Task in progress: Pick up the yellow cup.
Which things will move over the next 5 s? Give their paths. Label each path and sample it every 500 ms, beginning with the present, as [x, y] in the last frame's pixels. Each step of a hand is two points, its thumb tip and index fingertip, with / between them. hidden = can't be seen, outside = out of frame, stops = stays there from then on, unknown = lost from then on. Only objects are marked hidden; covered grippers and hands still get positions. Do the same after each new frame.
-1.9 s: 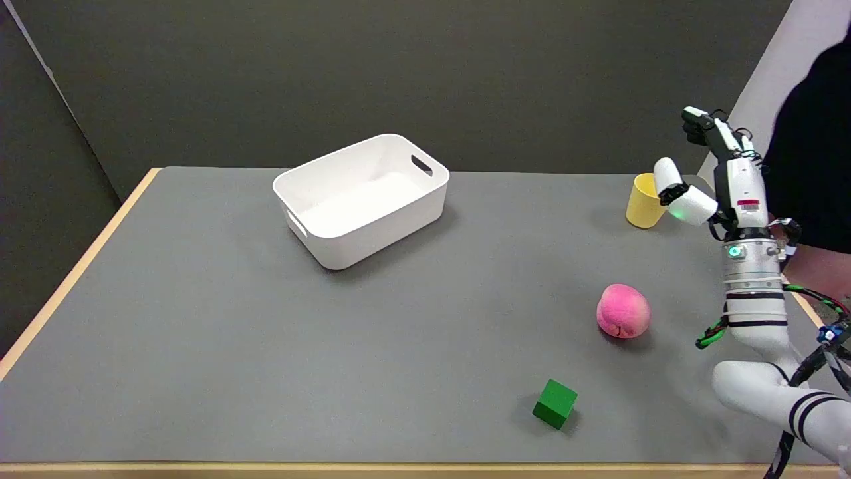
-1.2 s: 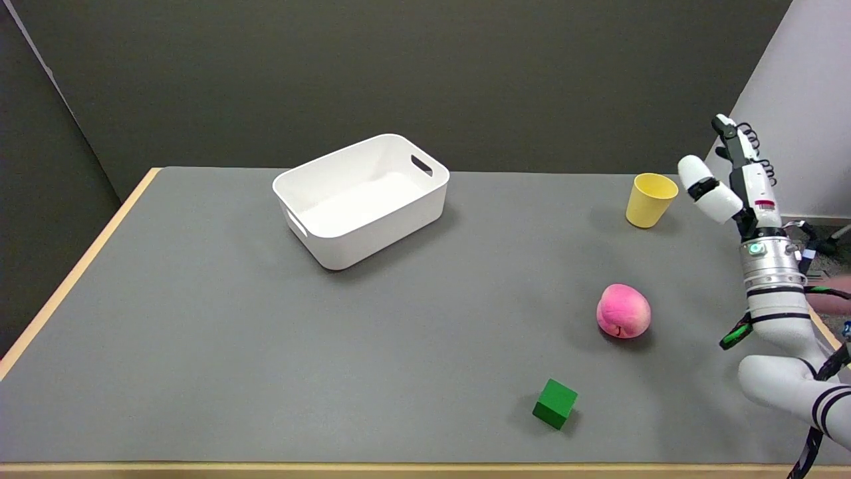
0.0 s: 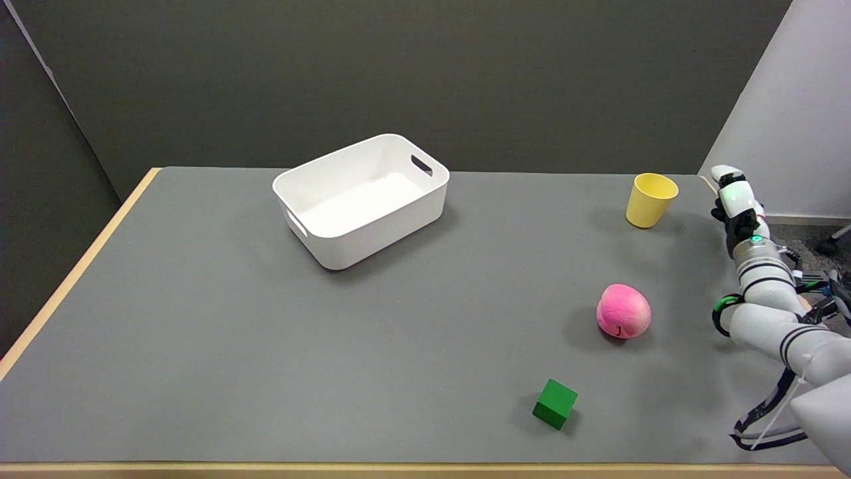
robot hand: [717, 170]/[718, 180] [702, 167]/[704, 179] [688, 164]/[690, 177] [673, 159]/[679, 172] [652, 165]/[663, 172] [635, 173]/[654, 175] [622, 180]/[652, 178] [620, 184]/[653, 178] [622, 186]/[655, 178] [630, 182]/[661, 174] [637, 179]/[666, 170]

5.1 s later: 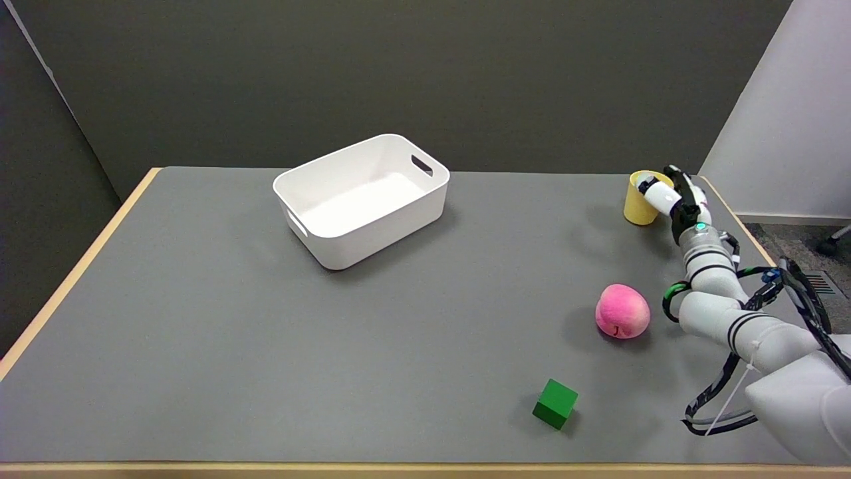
yellow cup: [648, 197] [646, 198] [645, 198] [642, 198] [641, 197] [641, 197] [641, 197] [642, 197] [639, 197] [634, 196] [629, 196]
robot hand: [638, 178]/[668, 169] [641, 165]/[672, 154] [640, 162]/[670, 151] [637, 163]/[667, 151] [642, 161]/[673, 148] [643, 168]/[675, 155] [638, 175]/[670, 163] [632, 179]/[662, 167] [627, 185]/[658, 169] [622, 194]/[654, 170] [617, 197]/[649, 174]

